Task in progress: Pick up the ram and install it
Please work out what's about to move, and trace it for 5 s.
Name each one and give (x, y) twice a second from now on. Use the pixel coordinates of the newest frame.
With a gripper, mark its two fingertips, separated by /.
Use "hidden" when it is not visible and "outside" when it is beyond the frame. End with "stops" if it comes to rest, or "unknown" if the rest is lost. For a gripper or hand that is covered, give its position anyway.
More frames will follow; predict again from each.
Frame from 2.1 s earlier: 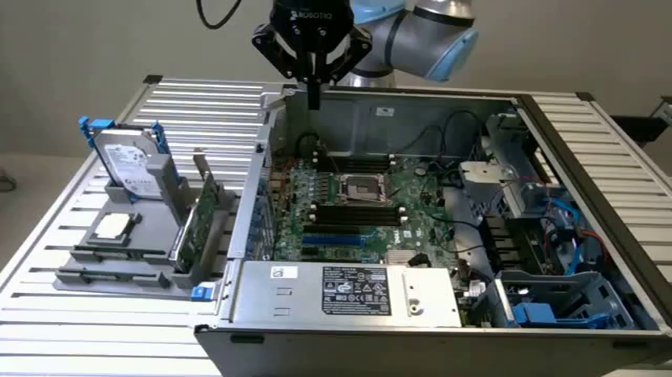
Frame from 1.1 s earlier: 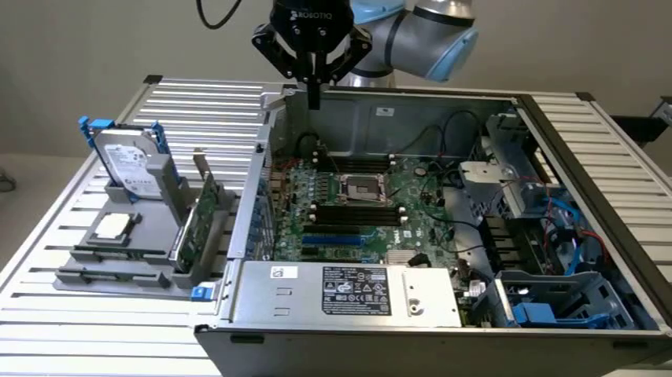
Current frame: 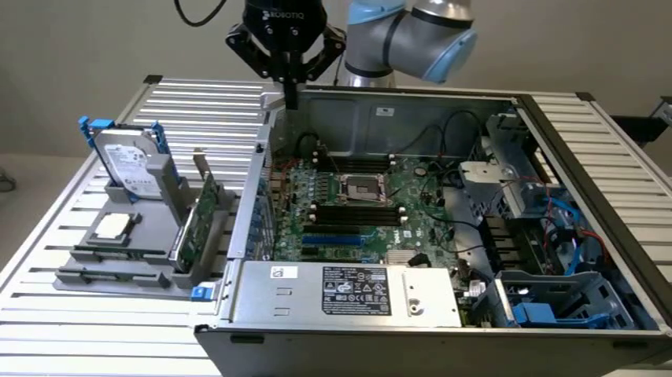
gripper: (294, 104)/(293, 104) (275, 104)/(275, 104) (259, 104)/(259, 104) (247, 105)/(246, 105) (235, 106)/(234, 105) (224, 106)/(223, 106) (208, 107)/(207, 107) (189, 108)/(189, 108) (171, 109)/(170, 109) (152, 112)/(151, 112) (134, 118)/(134, 118)

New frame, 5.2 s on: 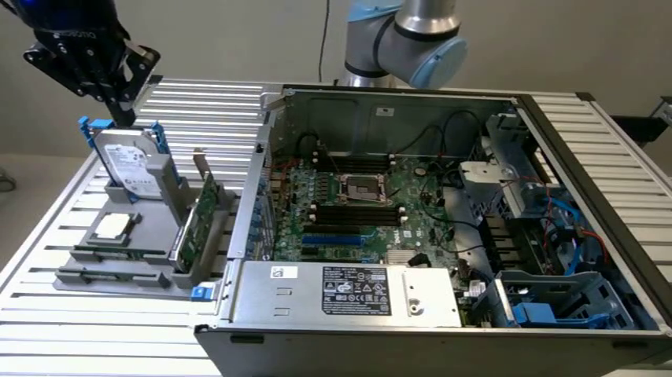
gripper: (128, 121)/(127, 121) (111, 131)/(111, 131) (98, 144)/(97, 144) (91, 157)/(91, 157) (90, 162)/(89, 162) (90, 162)/(89, 162) (90, 162)/(89, 162) (90, 162)/(90, 162) (92, 164)/(92, 164) (93, 167)/(93, 167) (94, 170)/(94, 170)

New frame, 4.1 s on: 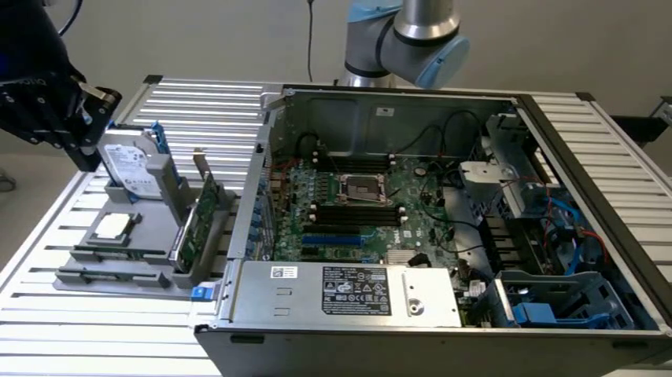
gripper: (92, 165)/(92, 165) (93, 168)/(93, 168) (94, 170)/(94, 171) (95, 173)/(95, 173) (96, 176)/(95, 176) (96, 178)/(96, 178) (95, 179)/(95, 180) (94, 181)/(93, 181) (93, 183)/(93, 183) (94, 185)/(93, 185) (95, 188)/(94, 189)

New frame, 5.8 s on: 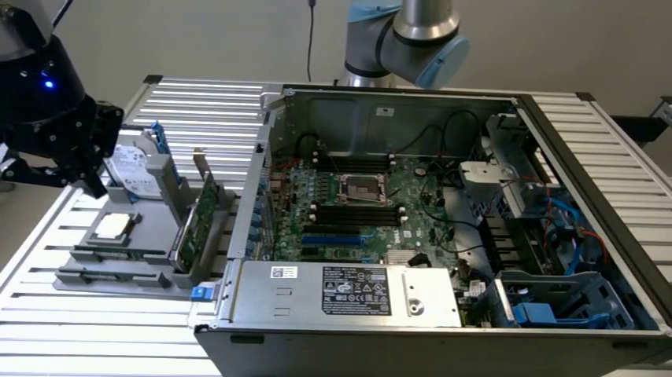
gripper: (96, 193)/(96, 193) (97, 195)/(97, 195) (98, 197)/(98, 197) (99, 199)/(99, 199) (100, 201)/(100, 201) (101, 203)/(100, 203) (100, 202)/(99, 205) (101, 199)/(92, 214) (99, 208)/(89, 225) (99, 219)/(88, 237) (98, 229)/(88, 248)

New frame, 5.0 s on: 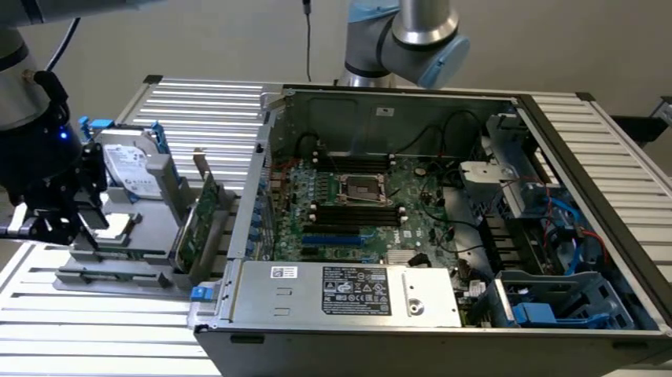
gripper: (98, 229)/(88, 248) (100, 236)/(90, 255) (103, 241)/(93, 259) (105, 245)/(96, 263) (107, 249)/(99, 267) (108, 253)/(100, 271) (106, 257)/(99, 275) (105, 261)/(99, 279) (108, 264)/(102, 282) (111, 267)/(105, 285) (115, 268)/(109, 286)

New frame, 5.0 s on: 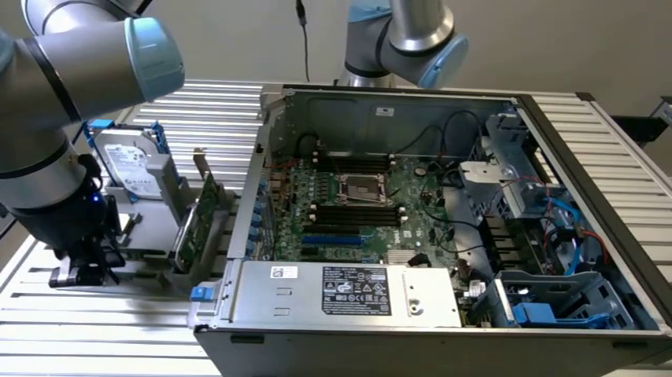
green RAM stick: (111, 278) (111, 278) (111, 278) (111, 278) (111, 278) (111, 278) (111, 278) (111, 274) (109, 268) (109, 259) (108, 250)
gripper: (115, 268)/(109, 286) (117, 269)/(112, 287) (118, 270)/(111, 287) (119, 270)/(111, 287) (118, 272)/(112, 286) (118, 274)/(113, 284) (115, 278)/(114, 281) (114, 276)/(112, 278) (108, 269)/(106, 271) (101, 259)/(100, 262) (98, 250)/(96, 253)

